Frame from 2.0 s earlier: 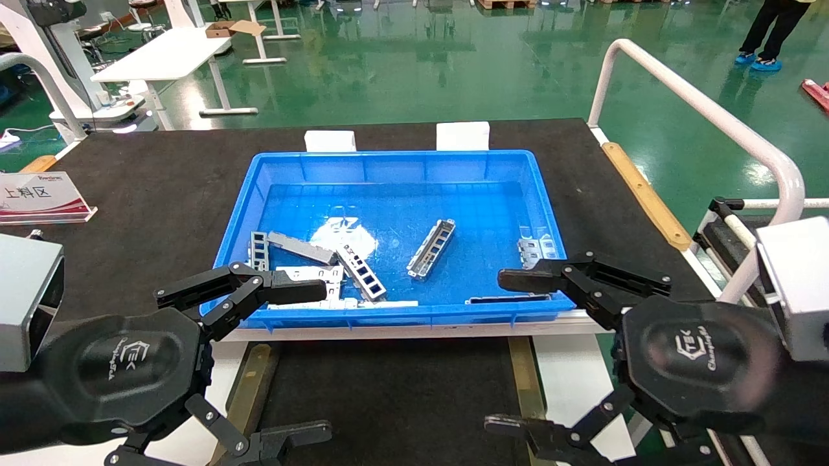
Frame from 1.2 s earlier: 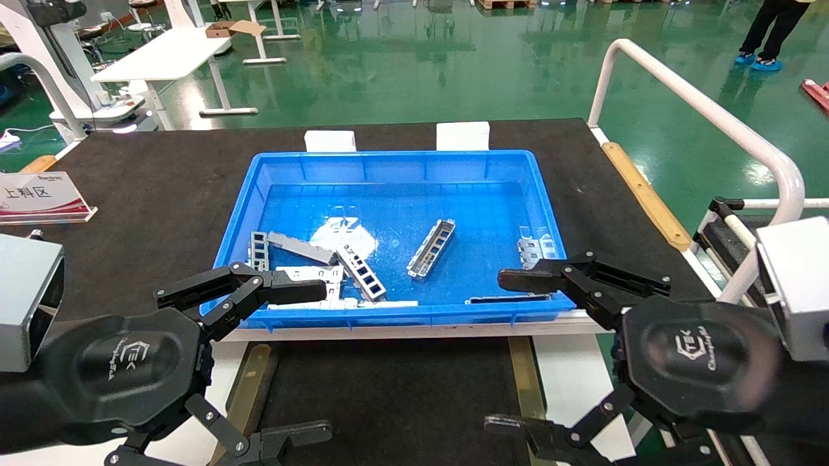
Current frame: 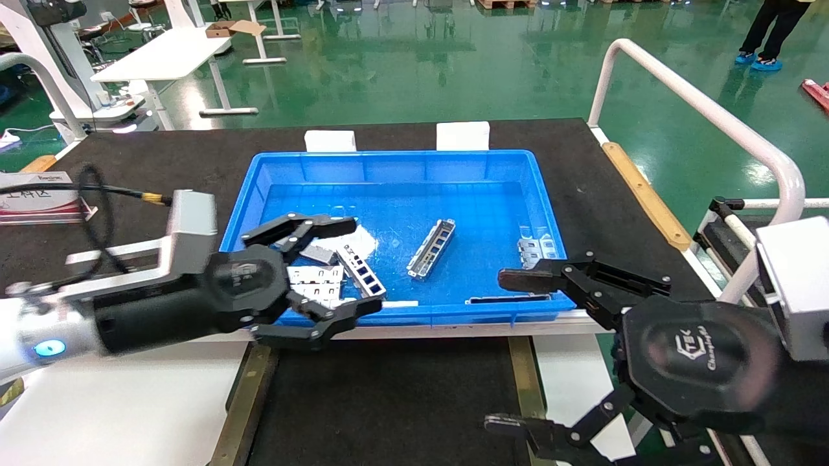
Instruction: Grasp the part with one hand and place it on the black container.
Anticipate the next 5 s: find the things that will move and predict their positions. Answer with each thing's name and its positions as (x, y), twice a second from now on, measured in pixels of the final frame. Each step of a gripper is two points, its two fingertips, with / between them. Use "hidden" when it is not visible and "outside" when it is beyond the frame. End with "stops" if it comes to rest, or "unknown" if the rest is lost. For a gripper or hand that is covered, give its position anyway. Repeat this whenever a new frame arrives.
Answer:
robot's left gripper: (368, 287)/(348, 225) (393, 236)/(364, 195) (417, 239)/(387, 201) (428, 263)/(401, 225) (430, 275)/(403, 235) (425, 268)/(397, 230) (424, 268)/(397, 230) (421, 264)/(392, 227) (417, 262)/(388, 227) (424, 269)/(394, 235) (422, 265)/(395, 236)

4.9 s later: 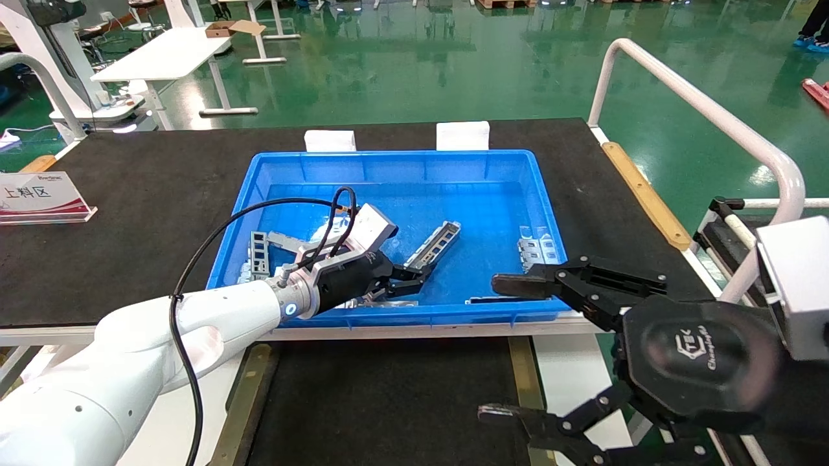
grey slotted metal part: (431, 249) (430, 246) (445, 226) (459, 206) (475, 223) (491, 249) (513, 274) (486, 385) (485, 435) (441, 441) (398, 447)
robot's left gripper: (423, 267)/(394, 236) (419, 259)/(399, 238) (420, 246)/(410, 237) (447, 221)/(439, 212) (472, 231)/(464, 220) (478, 260)/(470, 247) (484, 301)/(475, 286) (501, 401)/(492, 382) outside/(448, 465) outside (384, 462)/(372, 458)
robot's right gripper: (492, 414)/(493, 282) (478, 388)/(480, 299) (470, 355)/(471, 325) (469, 343)/(469, 336) stops

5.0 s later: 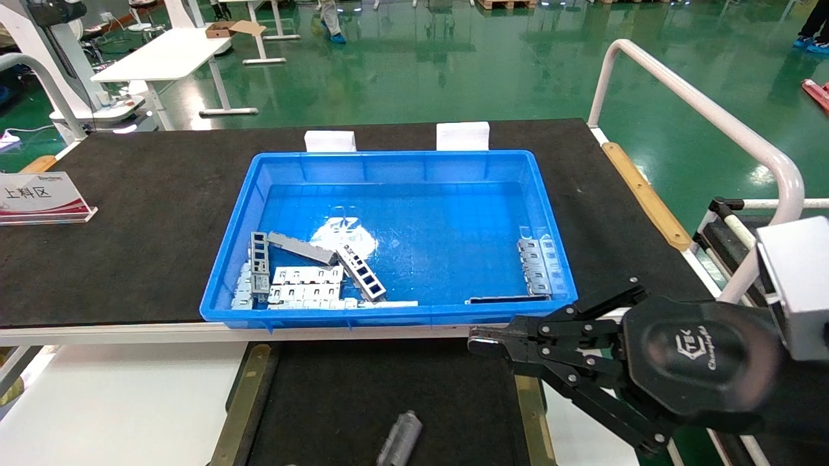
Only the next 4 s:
grey slotted metal part: (398, 447) (376, 396) (404, 396) (400, 393) (397, 391) (398, 391) stops
robot's left gripper: (384, 462)/(372, 458) (379, 423)/(368, 422) (397, 417)/(387, 417) (395, 408)/(385, 408) (391, 408)/(382, 409) (390, 404)/(377, 406) (382, 394)/(355, 396) (406, 407)/(367, 406) (421, 429)/(377, 421)
robot's right gripper: (469, 343)/(469, 336) (469, 343)/(469, 336) (469, 343)/(469, 336) (469, 343)/(469, 336) (469, 343)/(469, 336) (470, 353)/(471, 326) (477, 385)/(479, 301) (491, 414)/(493, 282) (497, 423)/(498, 277)

